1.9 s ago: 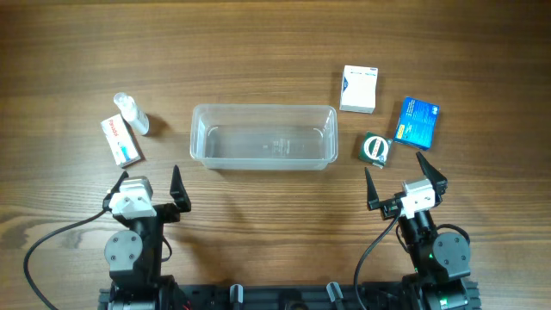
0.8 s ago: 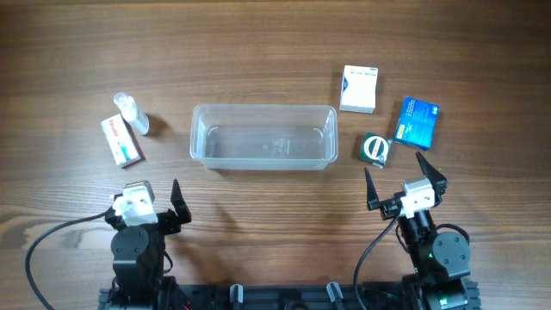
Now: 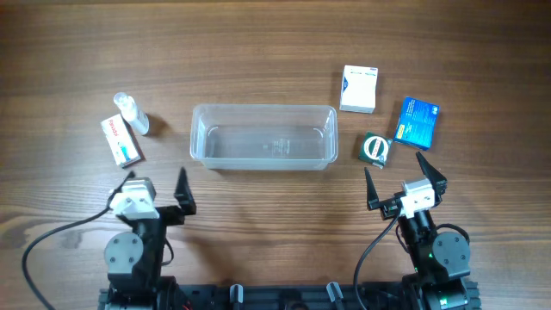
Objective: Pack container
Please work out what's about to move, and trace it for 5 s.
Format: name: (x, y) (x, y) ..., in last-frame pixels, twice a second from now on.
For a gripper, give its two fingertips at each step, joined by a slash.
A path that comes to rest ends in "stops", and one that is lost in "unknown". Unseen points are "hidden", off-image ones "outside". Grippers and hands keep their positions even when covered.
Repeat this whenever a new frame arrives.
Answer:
white medicine box: (359, 89) (359, 89) (359, 89) (359, 89) (359, 89) (359, 89) (359, 89) (359, 89) (359, 89) (360, 89) (368, 66)
robot's left gripper: (136, 172)/(182, 168) (118, 139)/(175, 146) (136, 104)/(185, 104) (159, 133)/(201, 118) (165, 148)/(206, 129) (166, 148)/(207, 129) (166, 144)/(207, 125) stops
robot's right gripper: (368, 168)/(416, 153) (368, 168)/(416, 153) (368, 168)/(416, 153) (368, 168)/(416, 153) (349, 180)/(388, 156) (384, 71)/(440, 66) (359, 63)/(406, 64) (344, 90)/(382, 94) (342, 84)/(379, 88) (343, 94)/(376, 95) (352, 76)/(380, 77)

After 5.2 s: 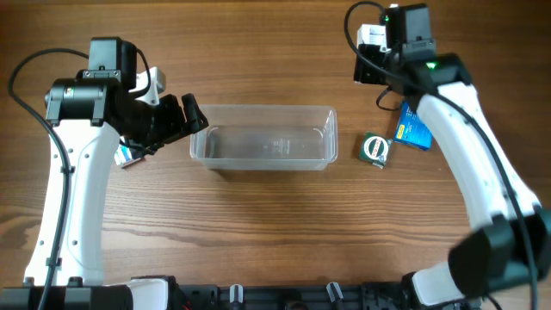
white medicine box: (373, 52) (295, 105) (297, 123) (301, 135) (306, 139) (308, 139) stops
robot's right gripper: (359, 61)/(391, 63) (284, 115)/(316, 113) (286, 133)/(316, 131) (290, 144)/(319, 142) (291, 143)/(323, 141) (294, 137)/(326, 135) (302, 137)/(311, 136) (307, 145)/(307, 145) (307, 146)/(308, 146) (309, 147)/(311, 148) (382, 86)/(394, 89)

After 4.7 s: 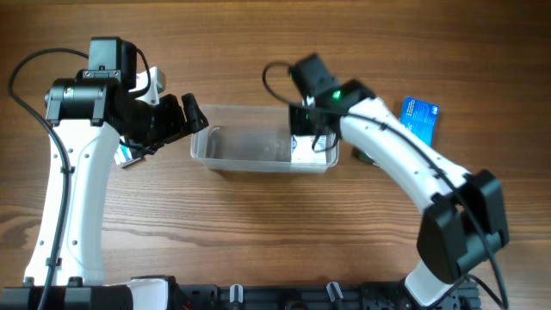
blue box: (417, 122) (417, 122) (417, 122) (415, 122) (358, 73) (301, 110) (269, 135) (273, 139) stops
robot's right gripper: (302, 124)/(308, 124) (428, 88)/(471, 107) (404, 114)/(442, 126) (404, 122)/(427, 126) (342, 77)/(370, 75) (255, 128)/(281, 127) (259, 138)/(284, 137) (262, 144)/(286, 143) (258, 145)/(287, 143) (272, 144)/(274, 143) (270, 145)/(270, 145)

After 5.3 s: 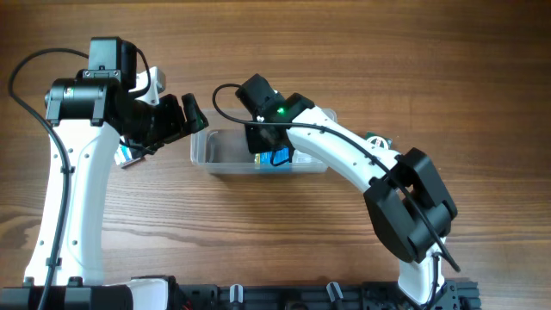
robot's right gripper: (261, 141)/(262, 141) (244, 144)/(244, 144) (251, 144)/(251, 144) (254, 148)/(254, 148) (256, 115)/(259, 115) (363, 109)/(405, 116) (367, 133)/(405, 147) (361, 143)/(394, 154) (366, 150)/(390, 155) (335, 99)/(361, 103) (221, 123)/(247, 119)

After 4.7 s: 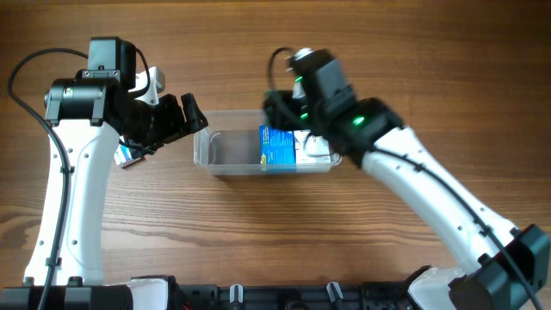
robot's left gripper: (166, 141)/(207, 122) (166, 141)/(207, 122) (166, 141)/(207, 122) (166, 141)/(207, 122) (166, 141)/(207, 122) (166, 141)/(207, 122) (166, 141)/(207, 122) (166, 141)/(207, 122) (166, 135)/(206, 117) (92, 151)/(132, 118) (96, 166)/(131, 136)
robot's right gripper: (262, 107)/(287, 105) (219, 135)/(243, 131) (220, 141)/(243, 137) (220, 142)/(243, 138) (225, 144)/(249, 139) (227, 144)/(252, 139) (229, 144)/(255, 138) (290, 105)/(304, 105) (398, 94)/(446, 105) stops

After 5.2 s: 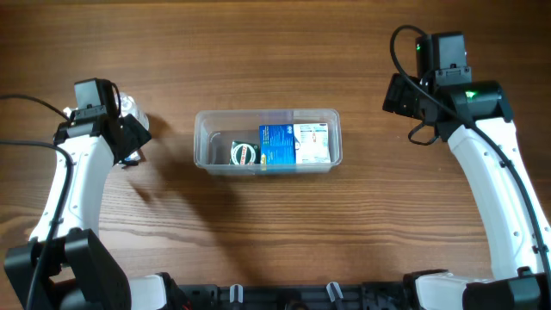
slim white Panadol box: (121, 140) (121, 140) (119, 143) (113, 147) (107, 152) (127, 156) (146, 159) (158, 161) stops
robot's left gripper: (100, 165)/(135, 138) (104, 158)/(140, 135) (100, 166)/(134, 142) (109, 159)/(127, 146) (103, 166)/(120, 151) (103, 167)/(116, 156) (75, 121)/(95, 104) (126, 153)/(146, 136) (152, 171)/(182, 141) (158, 178)/(184, 147) (161, 171)/(168, 163)

